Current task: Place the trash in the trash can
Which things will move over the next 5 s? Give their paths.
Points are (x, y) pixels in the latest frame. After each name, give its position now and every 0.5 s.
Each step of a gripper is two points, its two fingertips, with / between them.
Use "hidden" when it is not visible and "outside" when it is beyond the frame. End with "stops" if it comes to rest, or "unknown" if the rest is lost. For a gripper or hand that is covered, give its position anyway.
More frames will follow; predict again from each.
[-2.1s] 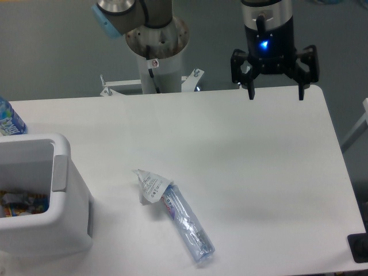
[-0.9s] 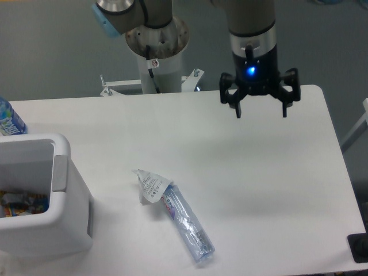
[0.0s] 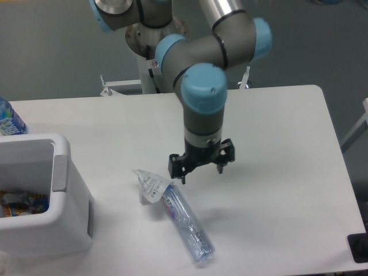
crumpled white wrapper: (152, 186) (152, 186) (152, 186) (152, 186) (152, 188) (156, 191) (156, 189) (155, 184) (161, 184) (160, 178) (114, 171)
gripper: (220, 172)/(186, 182) (185, 179)/(153, 187) (174, 182)/(142, 189) (171, 185)/(139, 191) (171, 186)/(140, 192) (162, 189)/(153, 191) (158, 188)/(158, 188) (151, 176)/(151, 176) (162, 180)/(162, 180) (174, 173)/(174, 173) (122, 155)/(122, 155)

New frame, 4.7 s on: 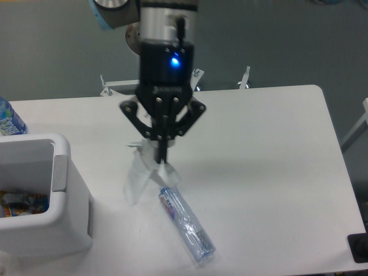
crumpled white wrapper: (148, 171) (86, 172) (30, 181) (20, 183) (29, 192) (33, 197) stops
gripper: (163, 161)/(163, 161) (89, 161)/(89, 161) (21, 170)/(21, 170) outside (24, 166)/outside (178, 159)/(130, 162) (268, 156)/(231, 169) (284, 175)/(252, 194) (260, 216)/(227, 233) (231, 233)/(199, 247) (215, 241)/(184, 253)

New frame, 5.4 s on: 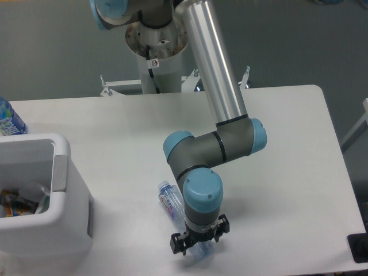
clear plastic bottle: (187, 224) (187, 223) (188, 221) (189, 221) (197, 220) (209, 221) (219, 222) (163, 196) (105, 184) (46, 182) (9, 185)
gripper: (215, 241)/(185, 253) (217, 241)/(187, 253) (211, 243)/(189, 252) (211, 243)/(191, 251) (220, 243)/(199, 251) (233, 249)/(211, 256) (250, 239)/(223, 251) (204, 213)/(170, 224) (94, 202)/(54, 208) outside (4, 223)/outside

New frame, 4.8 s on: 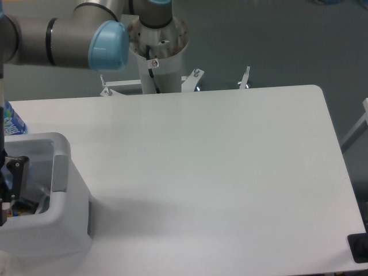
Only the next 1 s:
clear plastic bottle: (7, 181) (12, 192) (18, 203)
gripper: outside (4, 214)/outside (157, 196)/(98, 208)

